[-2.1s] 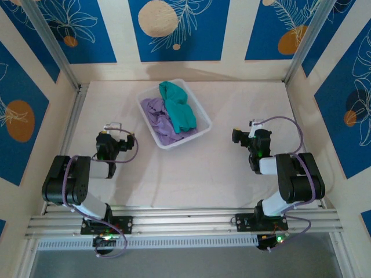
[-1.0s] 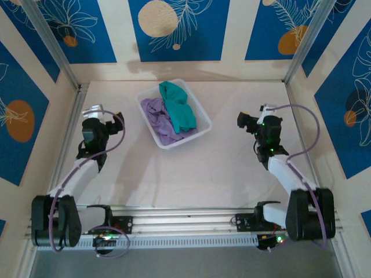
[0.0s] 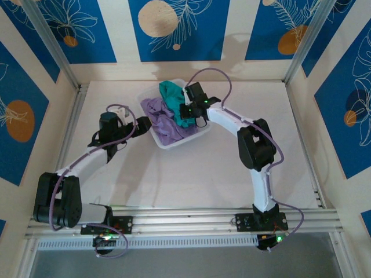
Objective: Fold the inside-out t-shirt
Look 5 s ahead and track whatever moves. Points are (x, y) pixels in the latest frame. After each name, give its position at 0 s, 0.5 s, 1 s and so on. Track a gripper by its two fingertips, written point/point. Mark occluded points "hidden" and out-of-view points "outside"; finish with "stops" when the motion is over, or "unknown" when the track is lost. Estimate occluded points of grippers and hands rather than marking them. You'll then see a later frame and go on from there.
teal t-shirt: (178, 105) (208, 104) (238, 103) (232, 114) (224, 124) (224, 127) (219, 128) (205, 124) (193, 124) (191, 132) (192, 125)
white plastic basket: (174, 114) (164, 112) (154, 110) (138, 107) (127, 104) (115, 101) (92, 99) (88, 99) stops
purple garment: (165, 121) (158, 118) (150, 116) (134, 111) (122, 108) (112, 104) (90, 103) (86, 103) stops
robot's left gripper: (136, 126)/(150, 121) (147, 128)/(156, 126) (135, 120)/(138, 120) (134, 109)/(149, 110) (150, 103)/(164, 105) (139, 103)/(145, 104) (113, 107)/(116, 107) (107, 108)/(114, 109) (104, 96)/(122, 95) (150, 132)/(166, 132) (175, 144)/(183, 146)
robot's right gripper: (183, 112)/(183, 112) (202, 66)/(202, 66) (250, 89)/(250, 89) (243, 118)/(243, 118) (232, 120)/(233, 120) (232, 123)/(232, 123) (226, 124)/(226, 124) (223, 124)/(223, 124) (200, 117)/(200, 117) (206, 136)/(218, 137) (212, 146)/(220, 145)

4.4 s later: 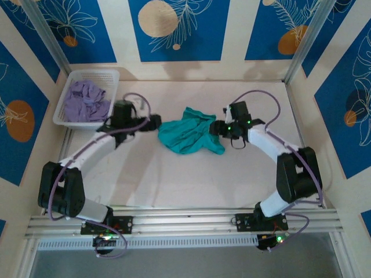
teal t-shirt: (191, 133) (192, 127) (193, 120) (194, 118) (194, 124) (209, 125) (217, 129) (187, 146) (188, 142) (191, 135) (192, 132)
robot's left gripper: (142, 120)/(158, 119) (171, 144)/(181, 146) (176, 135)/(176, 135) (136, 82)/(136, 82) (143, 88)/(143, 88) (174, 100)/(174, 100) (159, 104)/(160, 105) (137, 135)/(151, 133) (132, 148)/(148, 145) (133, 148)/(149, 146) (123, 154)/(136, 150)
robot's right gripper: (211, 130)/(223, 131) (210, 145)/(222, 145) (217, 132)/(217, 132) (235, 96)/(235, 96) (233, 99)/(233, 99) (272, 86)/(272, 86) (227, 68)/(230, 68) (196, 127)/(207, 124) (208, 149)/(218, 150) (217, 112)/(225, 116) (206, 159)/(217, 159)

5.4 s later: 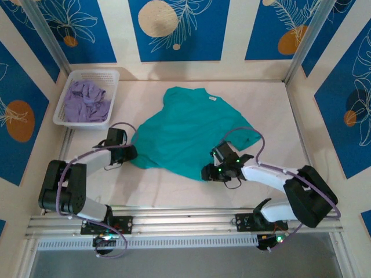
teal t-shirt: (191, 132) (190, 127) (193, 127) (194, 128) (194, 129) (195, 129) (197, 130) (199, 131) (200, 133) stops
robot's left gripper: (127, 156)/(135, 153) (140, 146)/(140, 146) (145, 139)/(145, 139) (145, 138)/(145, 138) (145, 138)/(145, 138) (145, 138)/(145, 138) (145, 138)/(145, 138) (141, 131)/(141, 131) (135, 117)/(135, 117) (138, 123)/(138, 123) (138, 123)/(138, 123)
robot's right gripper: (204, 176)/(212, 176) (205, 150)/(205, 150) (218, 132)/(222, 136) (223, 152)/(228, 156) (219, 156)/(224, 159) (213, 152)/(219, 154) (215, 151)/(215, 151) (227, 147)/(227, 147) (231, 130)/(231, 130) (225, 134)/(228, 135) (226, 135)/(227, 135)

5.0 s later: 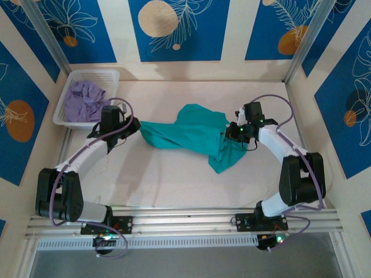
teal t-shirt: (200, 135) (201, 136) (200, 137) (200, 137) (200, 137) (200, 137) (200, 137) (183, 111) (162, 126) (178, 97) (187, 77)
robot's left gripper: (138, 123)/(138, 123) (137, 120)/(137, 120) (137, 121)/(137, 121) (137, 121)/(137, 121) (138, 122)/(138, 122) (137, 123)/(137, 123) (135, 121)/(135, 121) (100, 78)/(100, 78) (106, 77)/(106, 77) (119, 40)/(119, 40) (109, 31)/(109, 31)
robot's right gripper: (226, 135)/(227, 135) (229, 133)/(230, 133) (224, 136)/(226, 137) (222, 138)/(226, 140) (217, 140)/(222, 142) (219, 141)/(219, 141) (227, 142)/(227, 142) (254, 94)/(254, 94) (251, 102)/(251, 102) (257, 60)/(257, 60) (268, 49)/(268, 49)

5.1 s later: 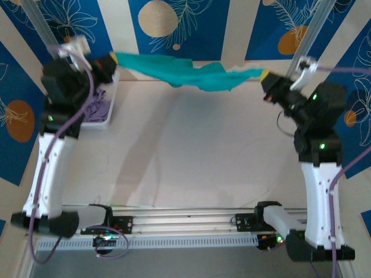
teal t-shirt: (189, 73) (197, 131) (196, 130) (196, 129) (196, 129) (196, 129) (197, 130) (199, 132) (197, 131) stops
robot's left gripper: (116, 55)/(116, 55) (156, 165)/(158, 165) (175, 153)/(186, 161) (197, 156)/(204, 168) (200, 157)/(205, 166) (200, 157)/(204, 163) (199, 160)/(201, 162) (205, 145)/(205, 145) (198, 132)/(198, 132) (199, 129)/(199, 129) (202, 126)/(202, 126)
robot's right gripper: (264, 70)/(264, 70) (244, 152)/(244, 152) (243, 142)/(243, 142) (242, 140)/(242, 140) (243, 140)/(243, 140) (244, 141)/(244, 141) (246, 141)/(246, 141) (238, 139)/(250, 143) (197, 172)/(205, 164) (188, 159)/(197, 151) (193, 140)/(202, 135)

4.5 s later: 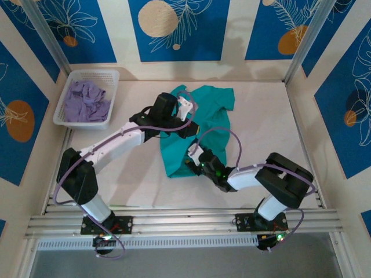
teal t-shirt: (195, 130) (196, 131) (196, 133) (196, 130) (194, 128) (192, 125) (189, 123) (185, 125) (182, 129) (182, 136) (188, 139)
robot's left gripper: (199, 130)/(199, 130) (202, 127)/(202, 127) (211, 126)/(211, 126) (212, 121)/(212, 121) (204, 117)/(204, 117) (202, 117)/(202, 117) (192, 109)/(192, 109) (159, 102)/(159, 102) (141, 111)/(141, 111) (146, 123)/(146, 123) (152, 147)/(152, 147)
robot's right gripper: (189, 159)/(197, 151) (193, 140)/(202, 135) (187, 138)/(202, 131) (188, 136)/(204, 129) (189, 133)/(205, 126) (184, 133)/(199, 127) (186, 133)/(196, 128) (194, 136)/(194, 136) (193, 129)/(193, 129) (187, 127)/(187, 127) (198, 118)/(198, 118)

